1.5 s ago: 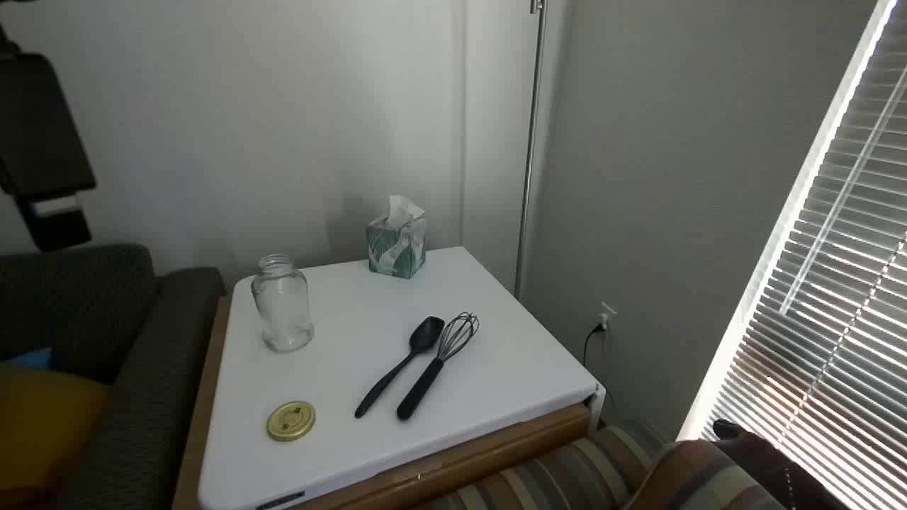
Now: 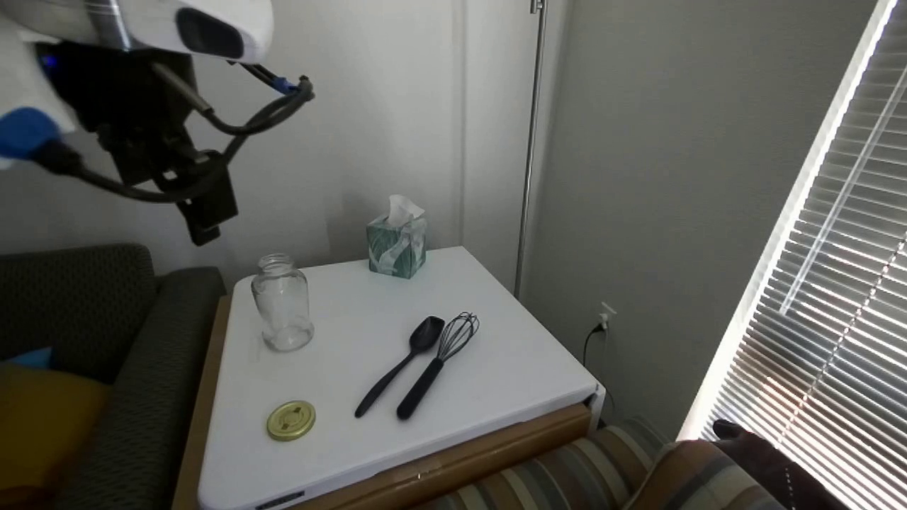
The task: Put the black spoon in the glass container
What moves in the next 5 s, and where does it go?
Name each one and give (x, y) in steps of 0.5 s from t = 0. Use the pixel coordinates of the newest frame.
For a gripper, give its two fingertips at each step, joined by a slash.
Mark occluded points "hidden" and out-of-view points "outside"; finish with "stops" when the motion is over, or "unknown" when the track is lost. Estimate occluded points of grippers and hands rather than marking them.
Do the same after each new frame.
gripper: (204, 238)/(141, 186) (261, 243)/(197, 198) (291, 244)/(228, 206) (370, 266)/(311, 240) (389, 274)/(337, 263) (393, 277)/(341, 267) (419, 314)/(377, 297) (430, 322)/(392, 303) (421, 330)/(381, 315) (422, 326)/(380, 319) (434, 339)/(391, 332)

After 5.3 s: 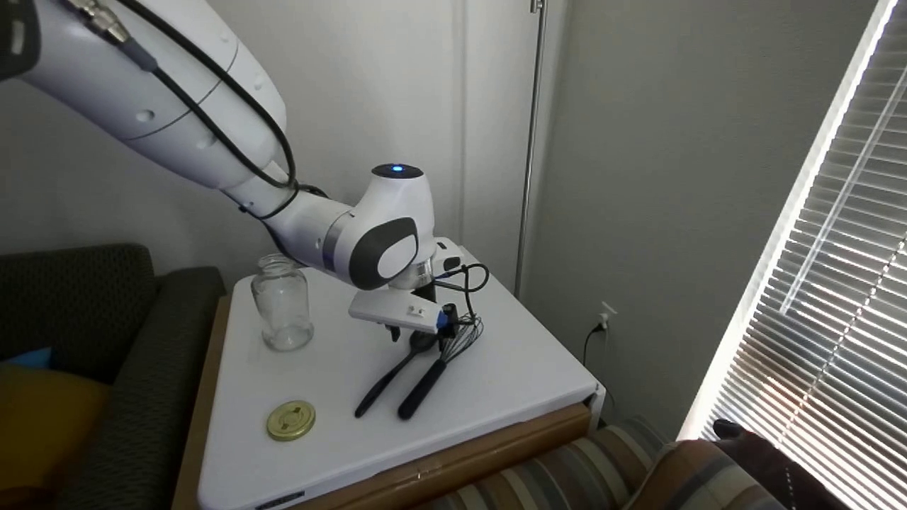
black spoon: (400, 366) (400, 367) (400, 366) (401, 366) (401, 366) (402, 366) (402, 366) (402, 360) (402, 344) (402, 328) (388, 293)
gripper: (440, 348)/(398, 339) (438, 346)/(397, 334) (442, 345)/(401, 333) (440, 341)/(400, 331) (444, 336)/(405, 326) (450, 327)/(411, 319) (462, 334)/(422, 327) (455, 337)/(423, 330) (448, 335)/(426, 331) (443, 314)/(420, 310) (430, 258)/(406, 257)

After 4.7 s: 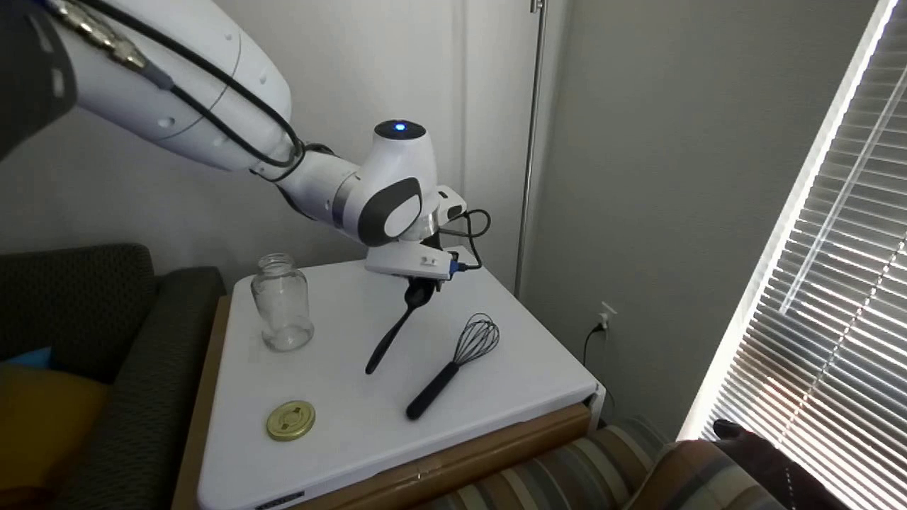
black spoon: (402, 320) (375, 269) (347, 217) (318, 174) (285, 167) (254, 174) (244, 177) (239, 178) (248, 183) (275, 199) (286, 219)
gripper: (437, 289)/(415, 287) (414, 226)/(390, 226) (362, 158)/(337, 157) (337, 123)/(310, 120) (307, 103)/(278, 99) (268, 101)/(236, 98) (243, 113)/(209, 115) (235, 102)/(200, 106) (243, 88)/(208, 92) (273, 116)/(242, 121) (288, 138)/(259, 142)

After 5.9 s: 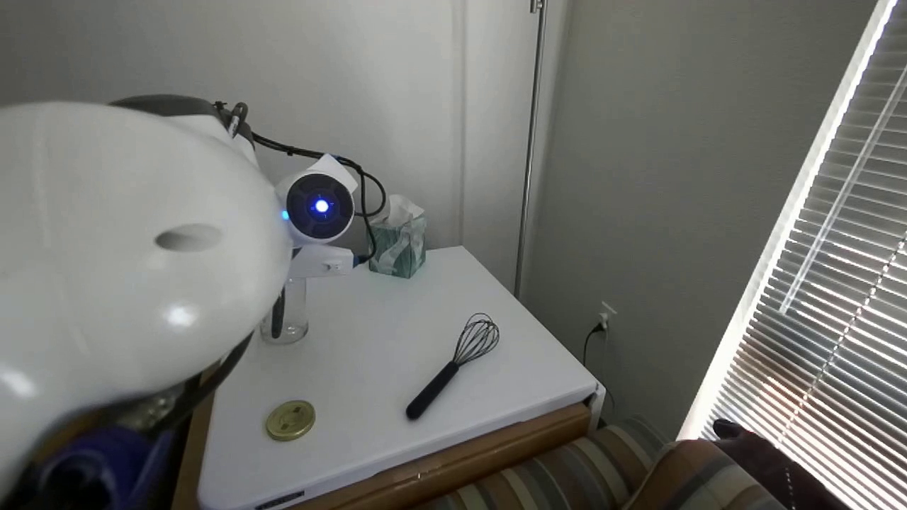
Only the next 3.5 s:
gripper: (301, 212)/(273, 211) (301, 214)/(272, 213) (299, 207)/(247, 206) (308, 197)/(255, 196) (304, 162)/(249, 160) (290, 133)/(231, 123) (330, 185)/(272, 173) (373, 271)/(316, 267)

